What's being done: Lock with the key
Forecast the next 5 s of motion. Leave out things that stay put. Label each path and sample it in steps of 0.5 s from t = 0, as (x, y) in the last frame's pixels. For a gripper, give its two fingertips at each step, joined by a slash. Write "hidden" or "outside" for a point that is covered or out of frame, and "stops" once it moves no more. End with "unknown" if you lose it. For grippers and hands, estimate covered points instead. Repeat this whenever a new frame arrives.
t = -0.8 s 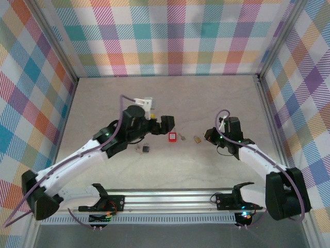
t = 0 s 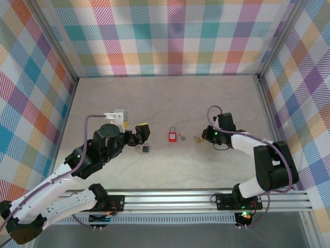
robot's left gripper: (128, 124)/(147, 125) (127, 124)/(147, 125) (127, 125)/(147, 126) (127, 125)/(146, 126) (120, 125)/(140, 124) (113, 128)/(135, 128) (105, 124)/(127, 122) (94, 125)/(113, 119) (90, 125)/(109, 119) (92, 123)/(110, 117) (93, 122)/(111, 117)
robot's right gripper: (203, 135)/(203, 135) (203, 136)/(203, 136) (201, 136)/(203, 136) (200, 128)/(209, 132) (206, 116)/(223, 119) (220, 119)/(239, 122) (217, 121)/(235, 121) (214, 121)/(232, 119) (218, 118)/(236, 117) stops

